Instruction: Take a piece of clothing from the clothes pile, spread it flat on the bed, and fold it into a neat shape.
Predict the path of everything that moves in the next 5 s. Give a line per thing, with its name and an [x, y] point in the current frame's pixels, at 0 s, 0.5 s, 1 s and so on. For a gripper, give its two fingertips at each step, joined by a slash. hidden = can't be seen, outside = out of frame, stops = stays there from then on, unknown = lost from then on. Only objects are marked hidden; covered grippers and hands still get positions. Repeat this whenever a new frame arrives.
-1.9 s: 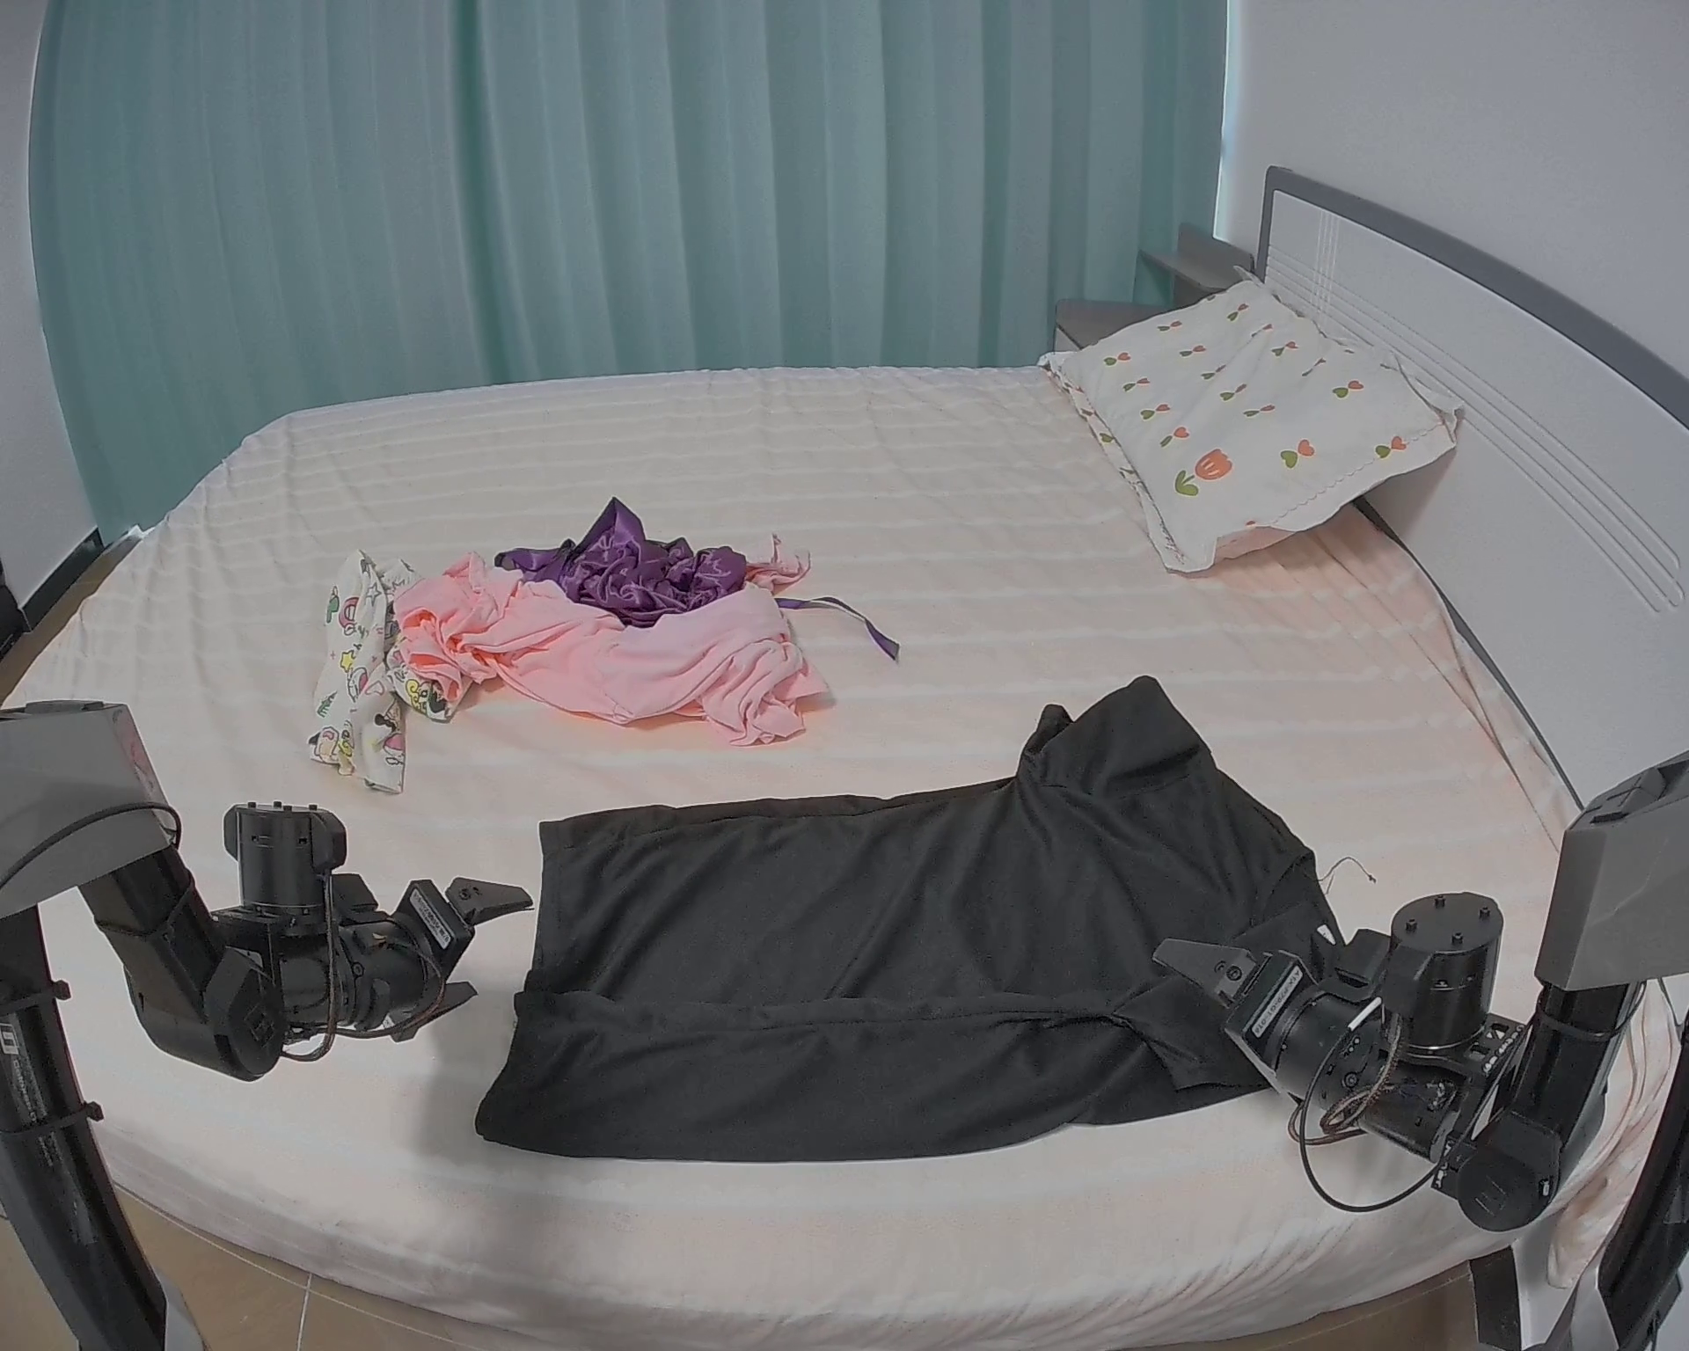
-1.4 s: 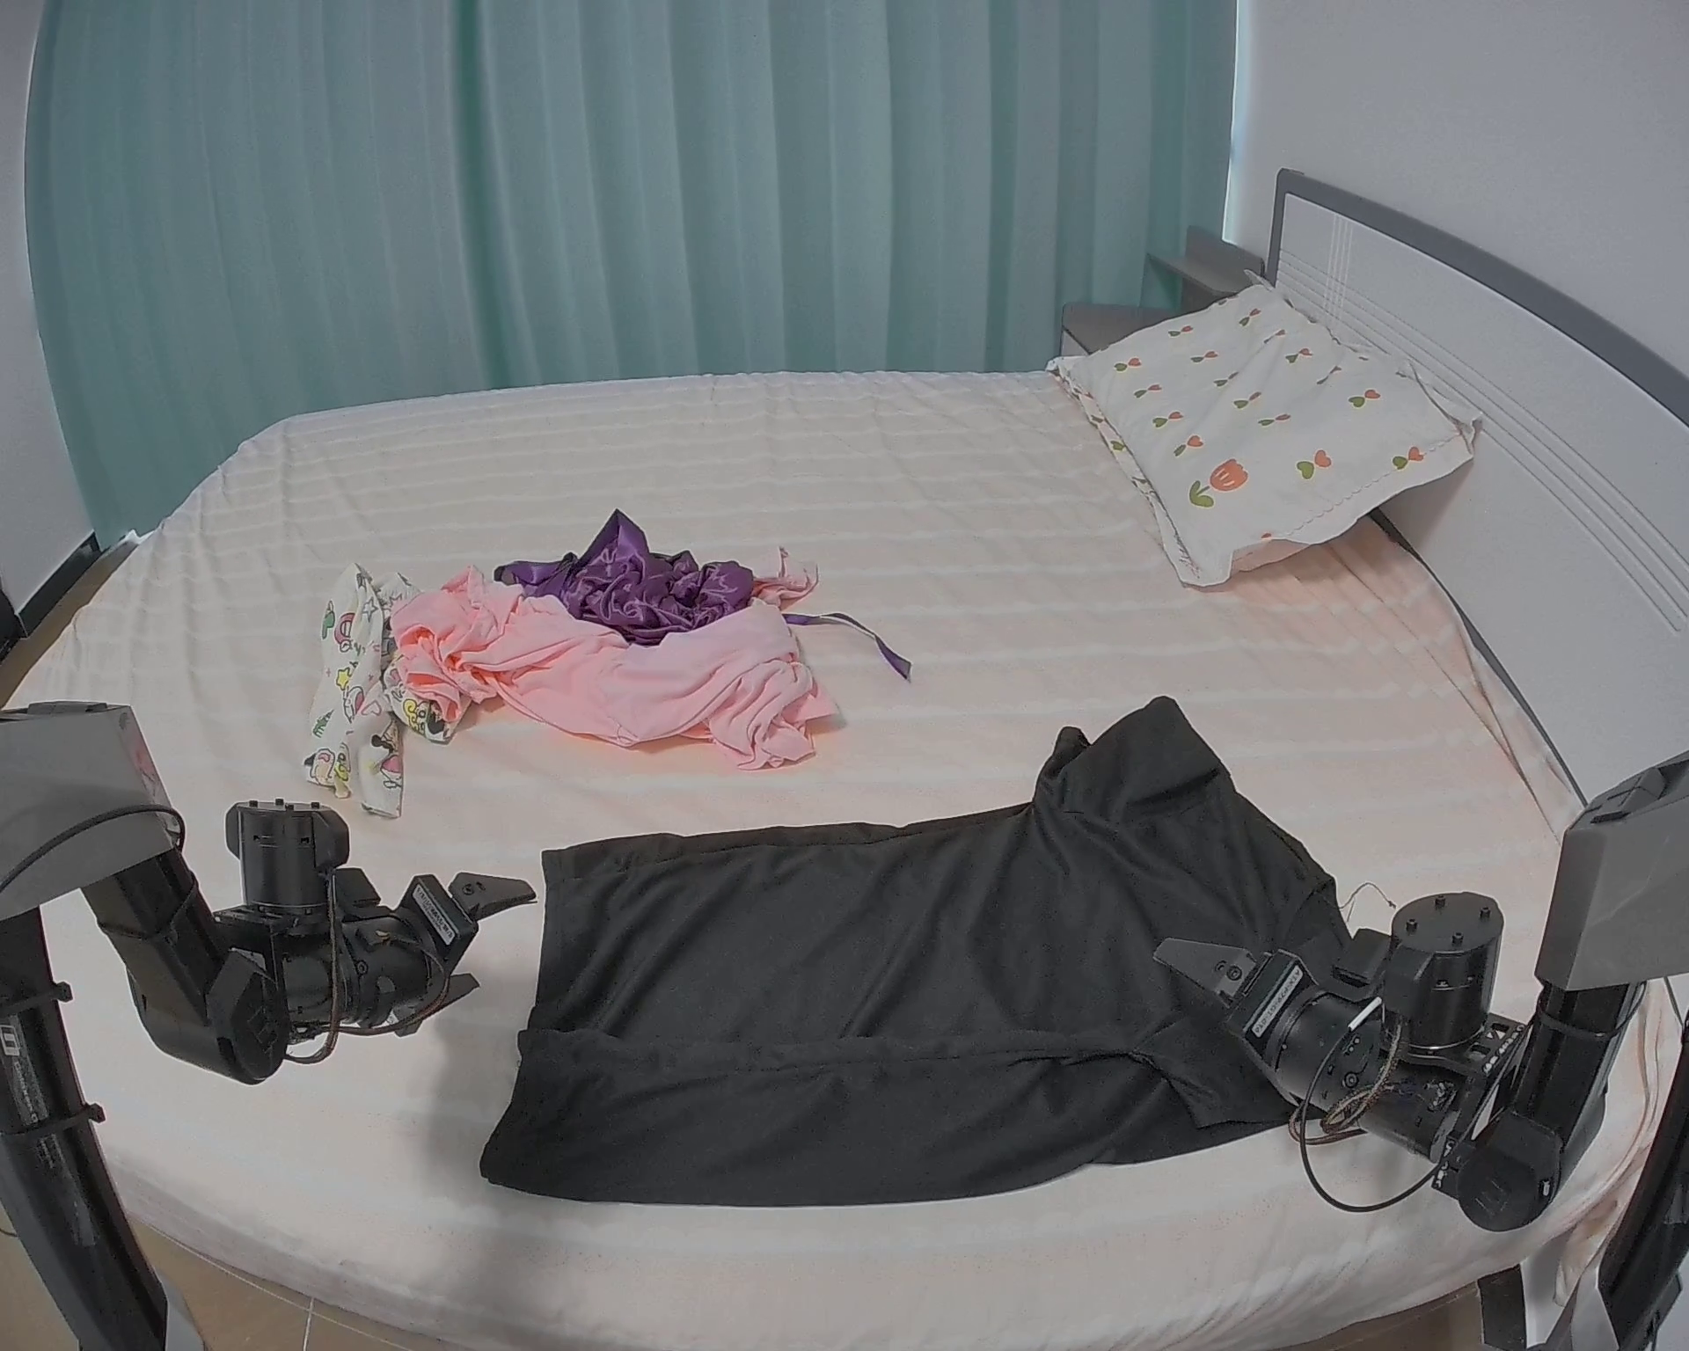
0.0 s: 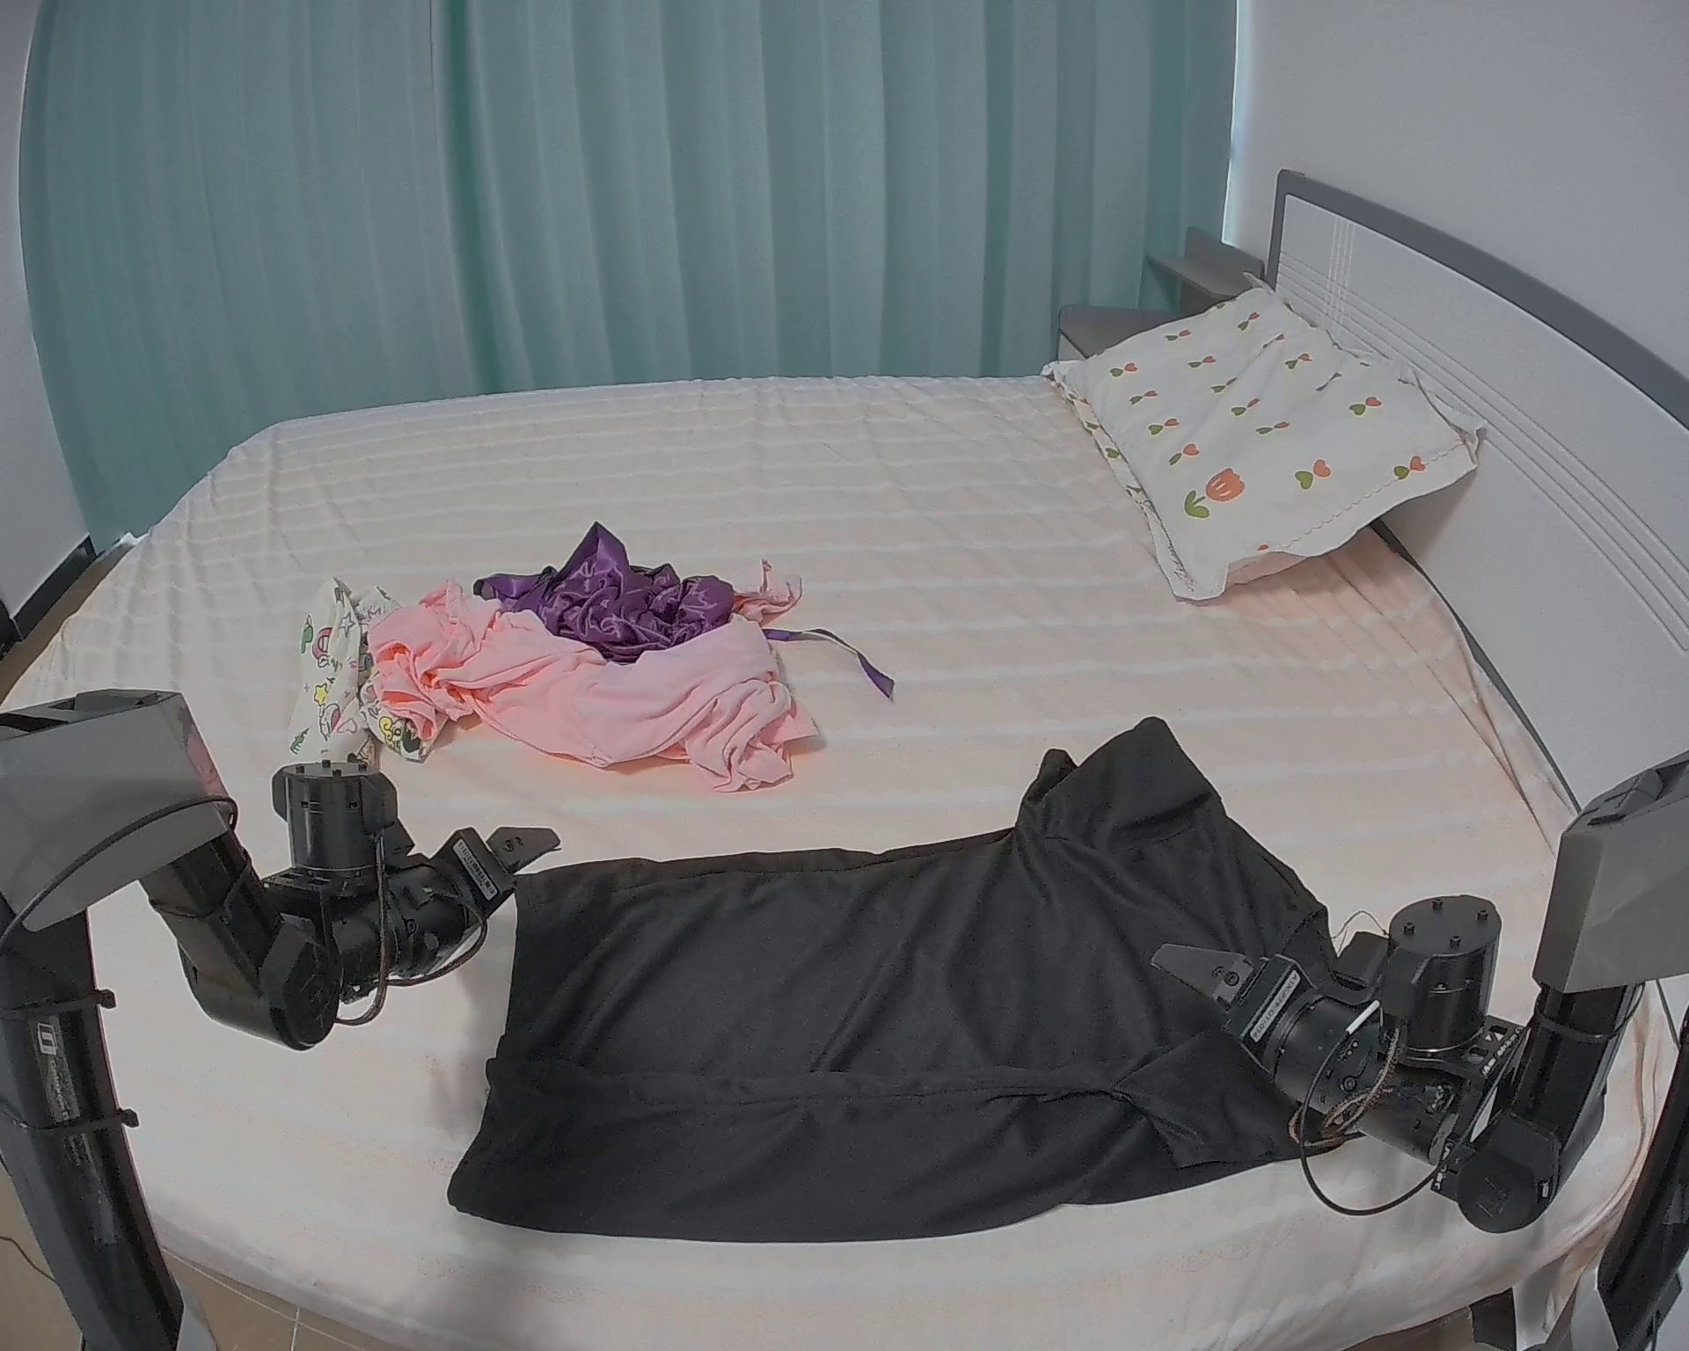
black T-shirt: [950, 1016] [950, 1016] [950, 1016] [948, 1015] [941, 1010] [934, 1005] [934, 1006] [934, 1007] [934, 1005] [934, 1004] [926, 992]
robot's left gripper: [486, 911]/[555, 841] [504, 892]/[581, 840] [524, 894]/[597, 843] [527, 887]/[580, 857] [520, 853]/[524, 850] [505, 822]/[510, 819] [506, 833]/[512, 830] [512, 838]/[517, 835] [515, 820]/[520, 816] [520, 819]/[525, 815] [506, 805]/[511, 801]
robot's right gripper: [1164, 952]/[1228, 1022] [1163, 956]/[1227, 1025] [1165, 960]/[1229, 1029] [1165, 962]/[1230, 1031] [1174, 951]/[1239, 1019] [1184, 894]/[1260, 948] [1151, 789]/[1232, 819] [1172, 770]/[1242, 787] [1128, 770]/[1198, 780] [1160, 768]/[1164, 768] [1185, 737]/[1189, 738]

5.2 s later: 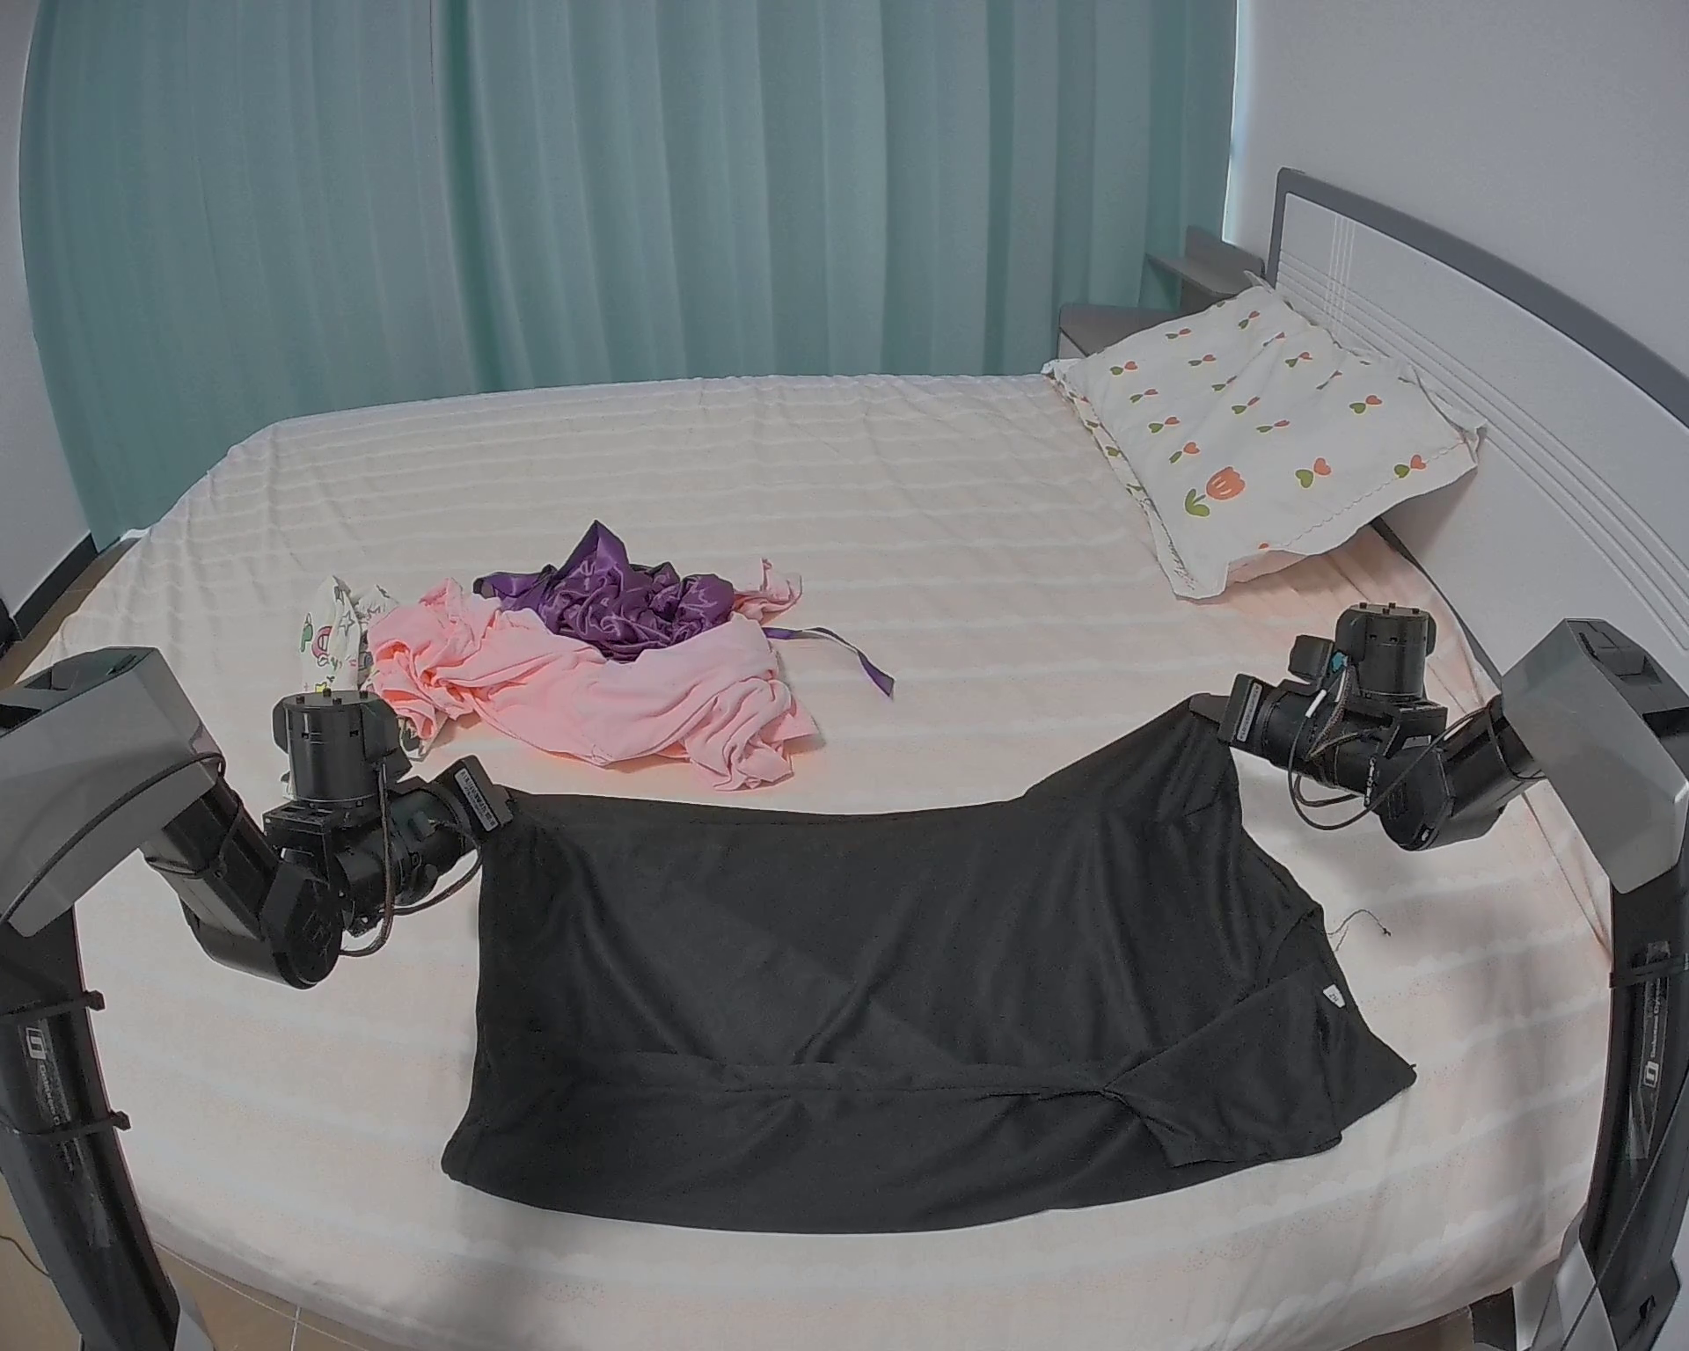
black T-shirt: [921, 984] [908, 968] [906, 979] [904, 989] [905, 1008] [909, 1034] [913, 1048] stops
robot's left gripper: [496, 799]/[501, 795] [472, 797]/[477, 793] [462, 802]/[467, 798] [454, 816]/[459, 812] [454, 867]/[459, 863] [456, 930]/[462, 928] [472, 986]/[478, 984] [482, 997]/[488, 996] [474, 995]/[497, 988] [422, 1008]/[511, 970] [426, 988]/[483, 900]
robot's right gripper: [1196, 703]/[1200, 705] [1208, 691]/[1212, 692] [1217, 667]/[1220, 669] [1242, 702]/[1245, 704] [1284, 778]/[1288, 779] [1311, 861]/[1315, 861] [1305, 921]/[1309, 921] [1292, 961]/[1297, 961] [1279, 987]/[1296, 986] [1275, 904]/[1347, 922] [1228, 906]/[1302, 921]

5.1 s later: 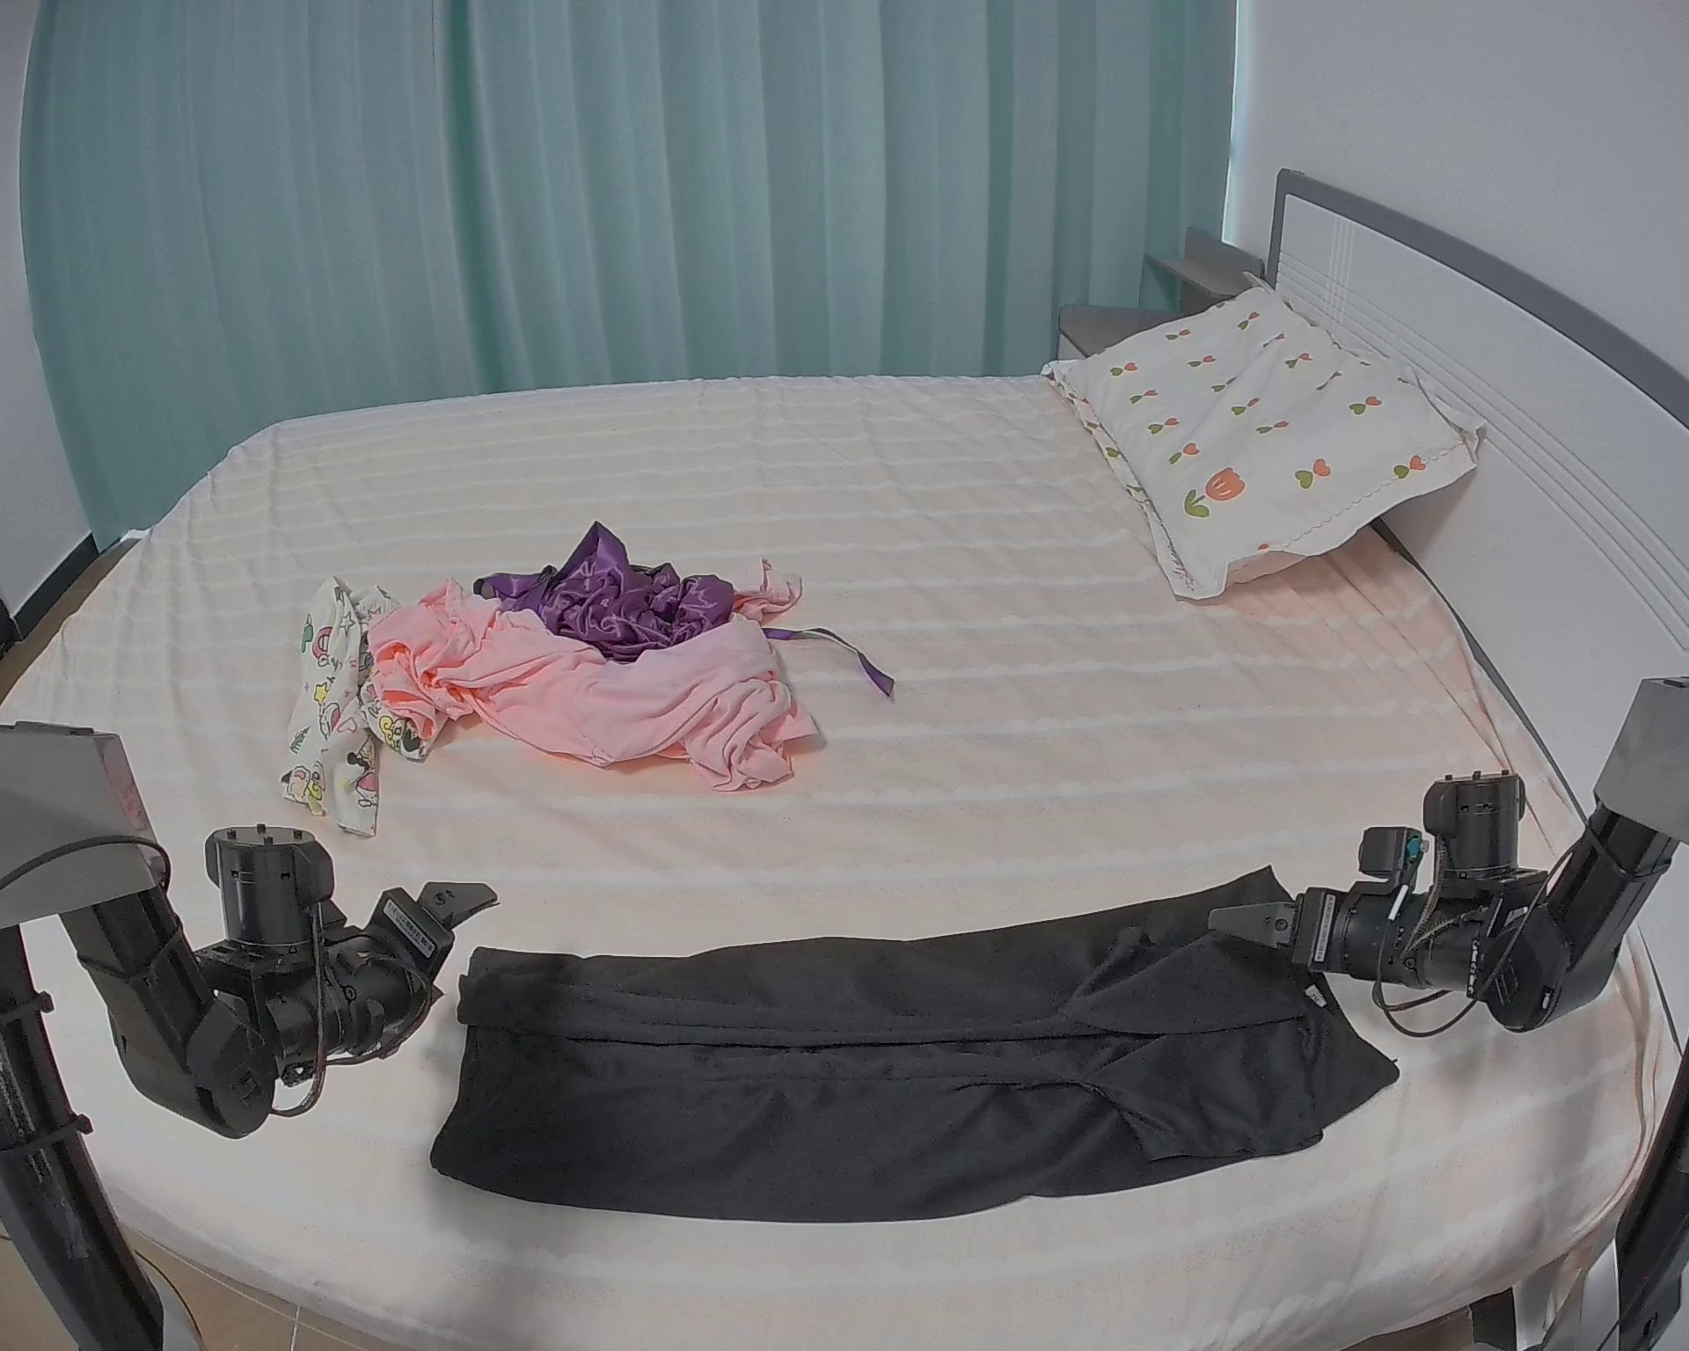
robot's left gripper: [438, 989]/[490, 896] [442, 999]/[494, 907] [446, 1009]/[499, 918] [449, 1018]/[503, 928] [451, 1028]/[505, 939] [473, 1040]/[532, 951] stops
robot's right gripper: [1214, 915]/[1289, 927] [1244, 935]/[1255, 935] [1248, 880]/[1253, 879] [1224, 911]/[1229, 910] [1202, 867]/[1283, 866] [1124, 833]/[1221, 828] [1062, 899]/[1164, 868] [1114, 904]/[1131, 898] [1091, 892]/[1096, 889] [1054, 888]/[1059, 886] [1035, 890]/[1041, 888]

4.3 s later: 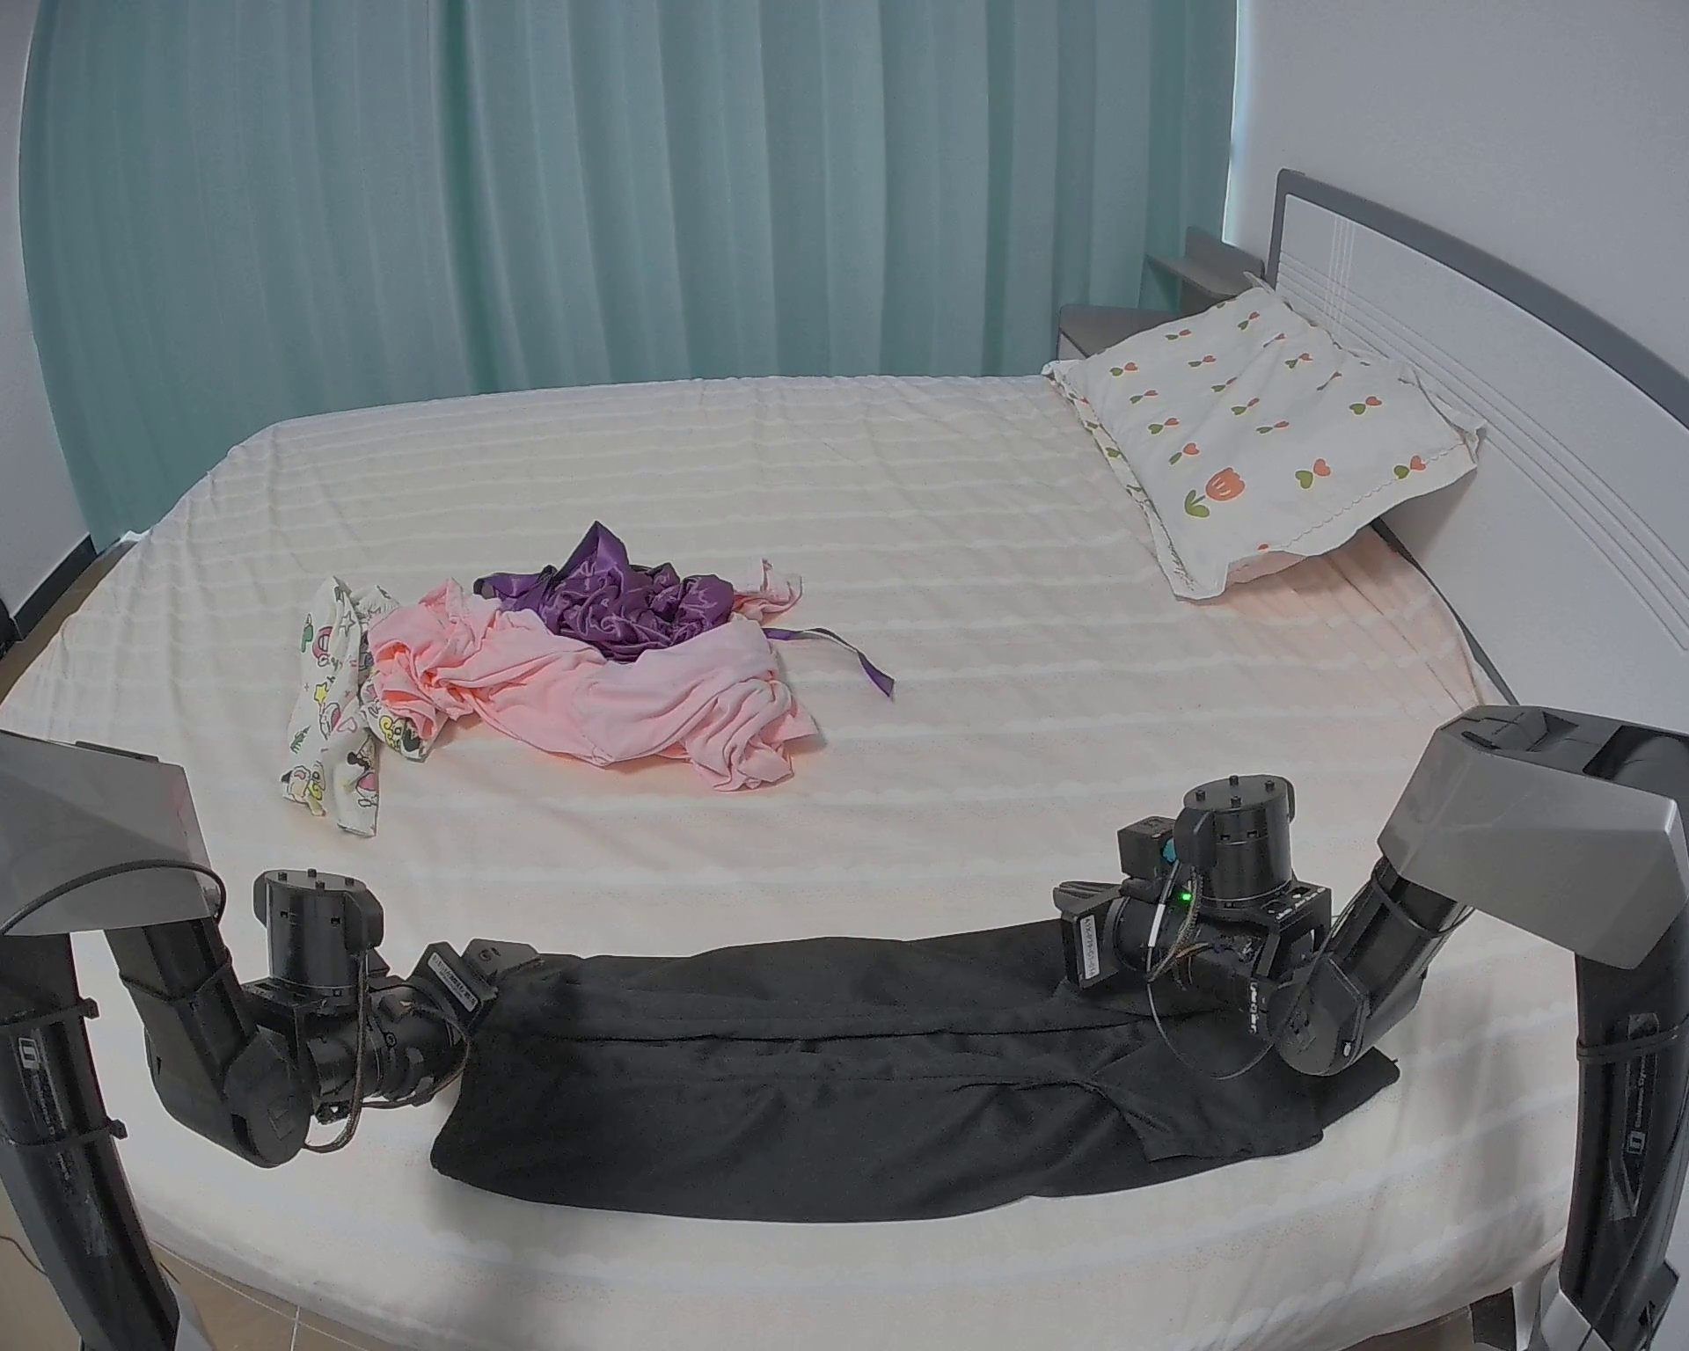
black T-shirt: [916, 1058] [916, 1058] [916, 1058] [916, 1057] [917, 1056] [918, 1056] [917, 1057] [916, 1058] [914, 1048] [911, 1032] [909, 994]
robot's left gripper: [477, 1044]/[536, 957] [477, 1044]/[536, 957] [476, 1044]/[536, 957] [476, 1047]/[536, 960] [476, 1052]/[536, 966] [477, 1055]/[538, 969] [478, 1056]/[539, 970] [479, 1057]/[539, 971] [476, 1048]/[535, 961] [461, 1040]/[518, 950] [444, 1023]/[500, 931]
robot's right gripper: [1062, 890]/[1067, 888] [1038, 881]/[1044, 879] [1034, 894]/[1052, 888] [1061, 847]/[1166, 843] [1186, 855]/[1267, 866] [1192, 894]/[1264, 905] [1255, 926]/[1258, 927] [1271, 940]/[1275, 941] [1249, 901]/[1309, 939] [1241, 904]/[1295, 984] [1240, 922]/[1287, 1002]

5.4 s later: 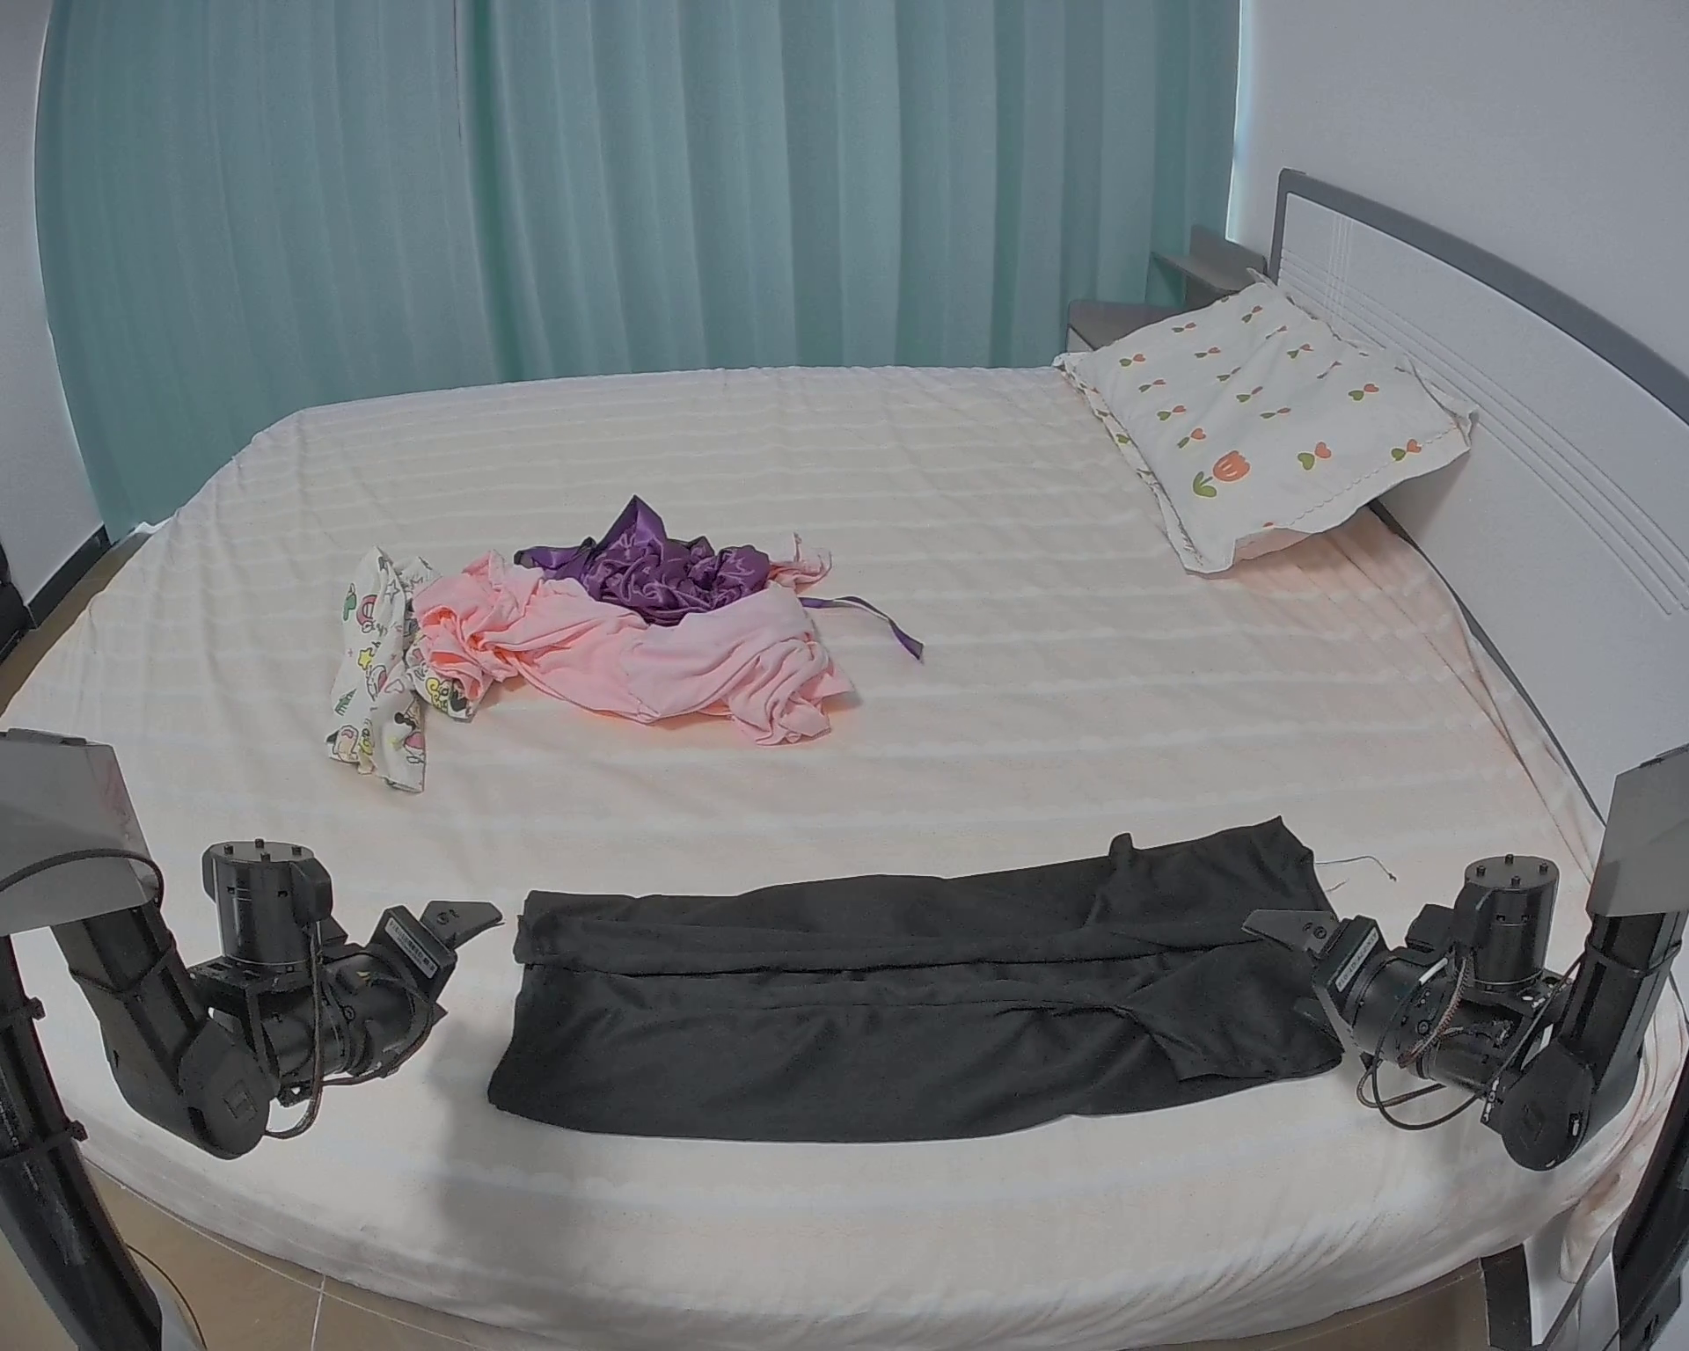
black T-shirt: [934, 992] [979, 1005] [979, 1008] [974, 1016] [968, 1021] [968, 1021] [968, 1021] [967, 1020] [962, 1012] [957, 1007] [953, 1002]
robot's left gripper: [444, 1008]/[499, 916] [508, 1051]/[599, 1009] [566, 1094]/[637, 1075] [572, 1128]/[578, 1126] [534, 1145]/[596, 1131] [495, 1029]/[584, 967] [541, 1004]/[630, 938] [572, 969]/[579, 964] [581, 923]/[587, 918] [579, 885]/[585, 879] [572, 870]/[577, 864]
robot's right gripper: [1253, 920]/[1300, 1000] [1255, 916]/[1301, 997] [1253, 919]/[1300, 1000] [1251, 919]/[1298, 999] [1249, 924]/[1296, 1003] [1248, 925]/[1295, 1004] [1247, 925]/[1294, 1005] [1247, 926]/[1294, 1005] [1250, 903]/[1298, 984] [1221, 876]/[1270, 965] [1216, 879]/[1267, 967]

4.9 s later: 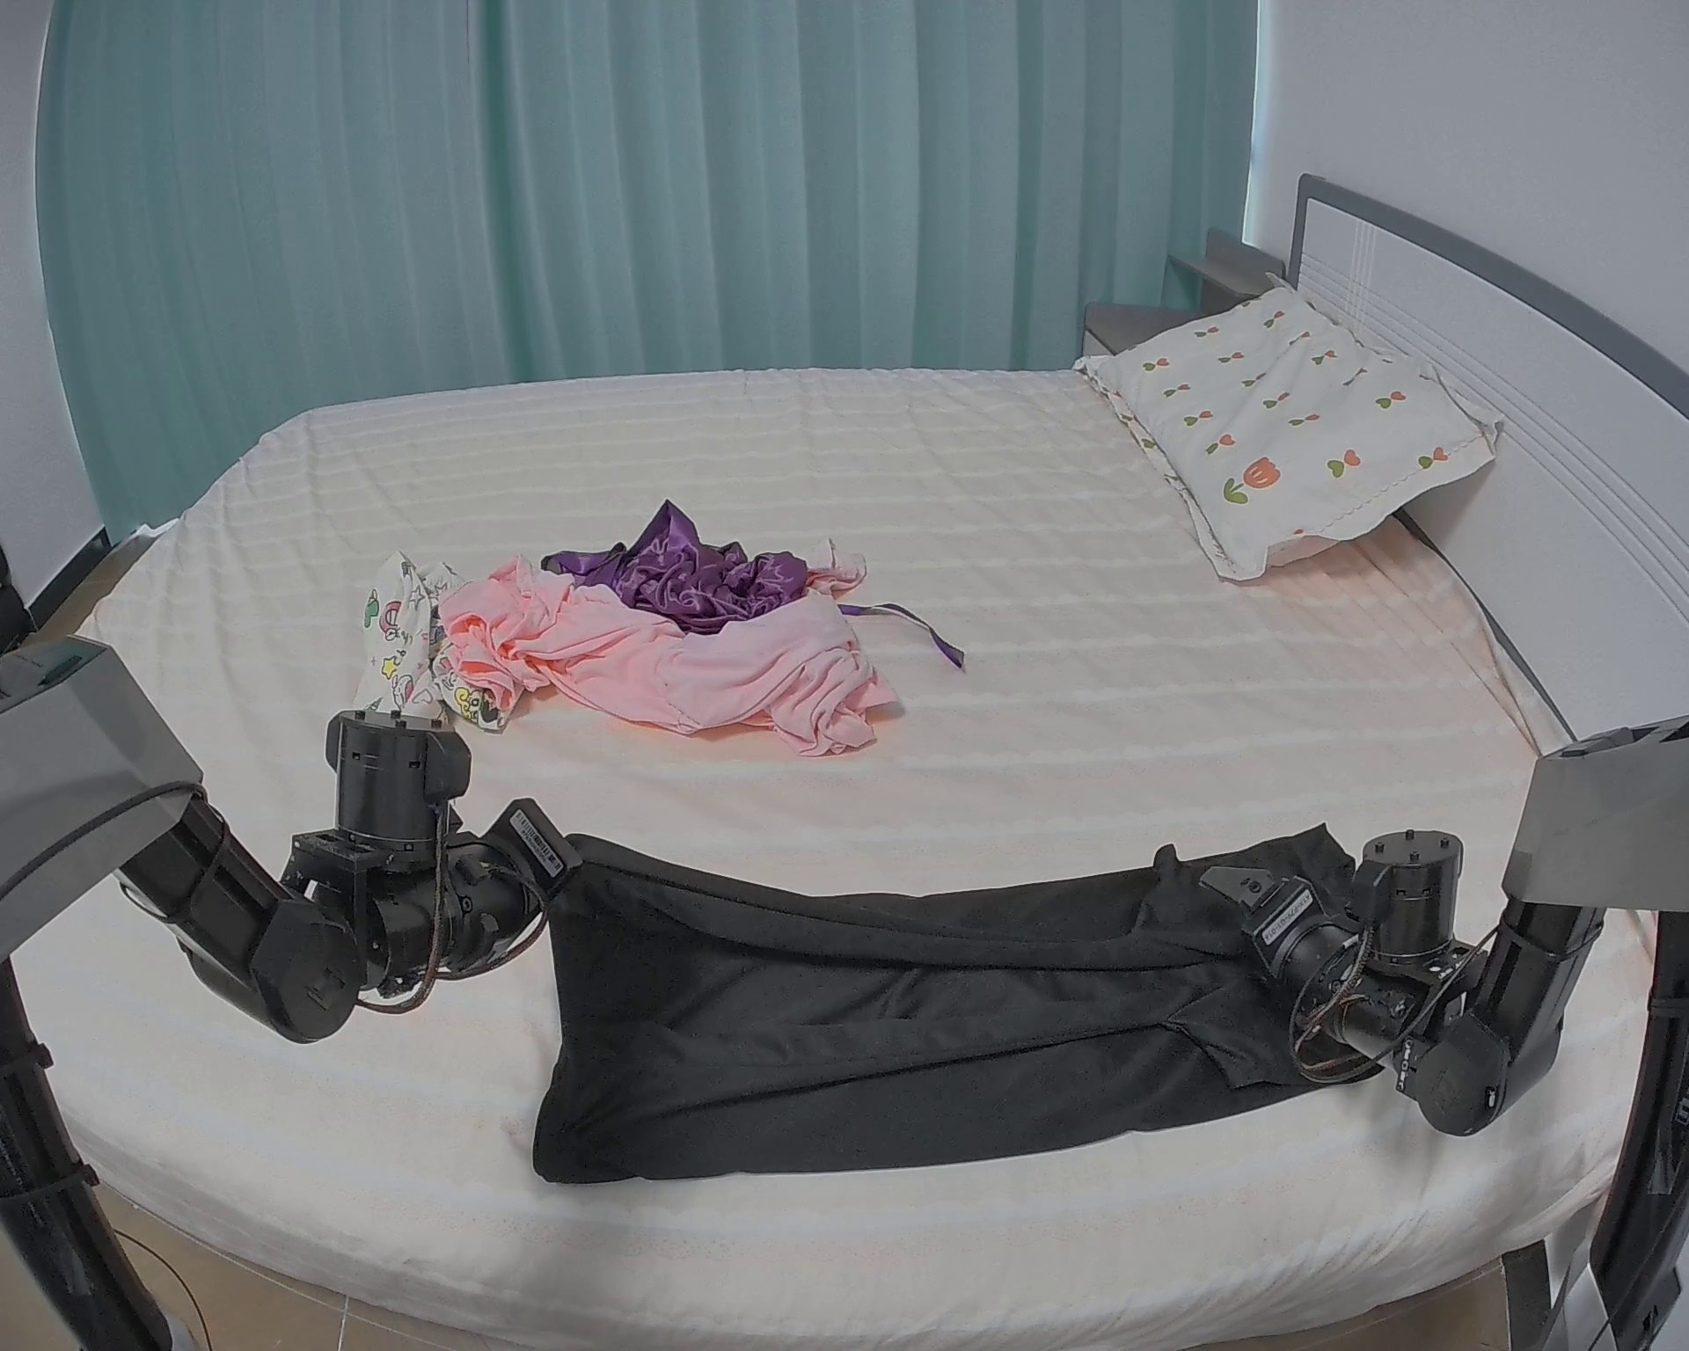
robot's left gripper: [572, 871]/[578, 865] [569, 868]/[575, 862] [569, 866]/[575, 860] [554, 814]/[559, 807] [545, 866]/[549, 859] [555, 952]/[561, 947] [572, 1012]/[595, 996] [511, 1040]/[599, 973] [502, 1030]/[570, 944] [498, 1044]/[566, 959] [496, 1048]/[565, 963]
robot's right gripper: [1211, 876]/[1260, 965] [1213, 867]/[1263, 955] [1253, 900]/[1256, 905] [1266, 820]/[1269, 826] [1285, 830]/[1288, 835] [1283, 886]/[1286, 891] [1274, 916]/[1287, 934] [1295, 860]/[1345, 941] [1310, 863]/[1347, 931] [1338, 903]/[1340, 908] [1328, 866]/[1369, 940]

